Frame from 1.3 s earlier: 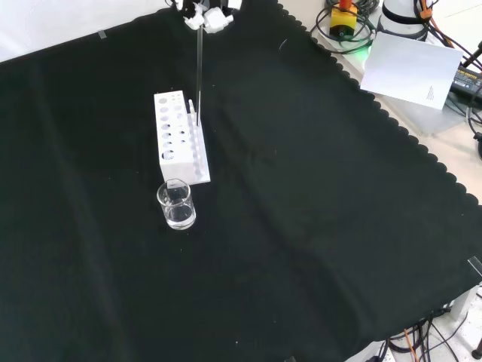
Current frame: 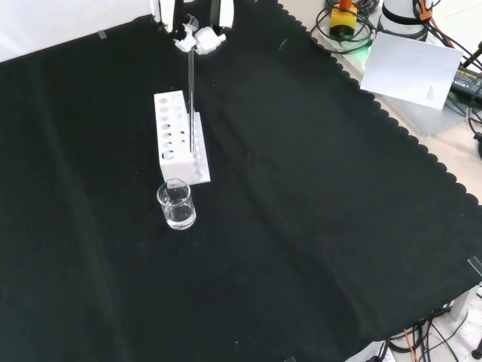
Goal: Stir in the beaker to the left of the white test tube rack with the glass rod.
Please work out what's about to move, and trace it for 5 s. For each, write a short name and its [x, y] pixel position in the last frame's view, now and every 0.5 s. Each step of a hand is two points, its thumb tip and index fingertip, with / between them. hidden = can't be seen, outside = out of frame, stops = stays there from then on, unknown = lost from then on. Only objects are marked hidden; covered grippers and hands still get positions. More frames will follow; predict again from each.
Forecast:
glass stirring rod: [191, 86] [178, 102] [178, 121] [176, 127] [170, 132] [164, 137] [166, 148] [166, 155] [165, 157] [177, 153] [180, 164]
five-fingered robot hand: [198, 48]/[187, 46] [183, 67]/[172, 66] [182, 86]/[171, 85] [180, 92]/[169, 91] [172, 98]/[162, 98] [165, 103]/[154, 104] [166, 117]/[155, 119] [167, 128]/[157, 130] [166, 130]/[154, 132] [179, 127]/[169, 129] [183, 140]/[172, 143]

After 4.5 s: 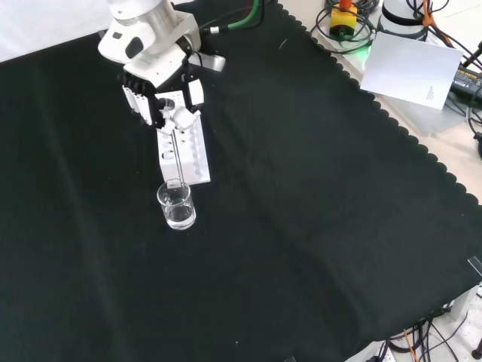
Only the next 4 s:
glass stirring rod: [177, 153] [180, 164] [178, 163] [177, 161] [177, 161] [173, 168] [166, 162] [169, 162] [175, 168]
five-fingered robot hand: [179, 127]/[169, 129] [183, 140]/[172, 143] [181, 138]/[170, 140] [179, 136]/[169, 138] [179, 136]/[169, 139] [175, 143]/[164, 146] [167, 137]/[157, 139] [170, 136]/[160, 138] [177, 144]/[167, 147]

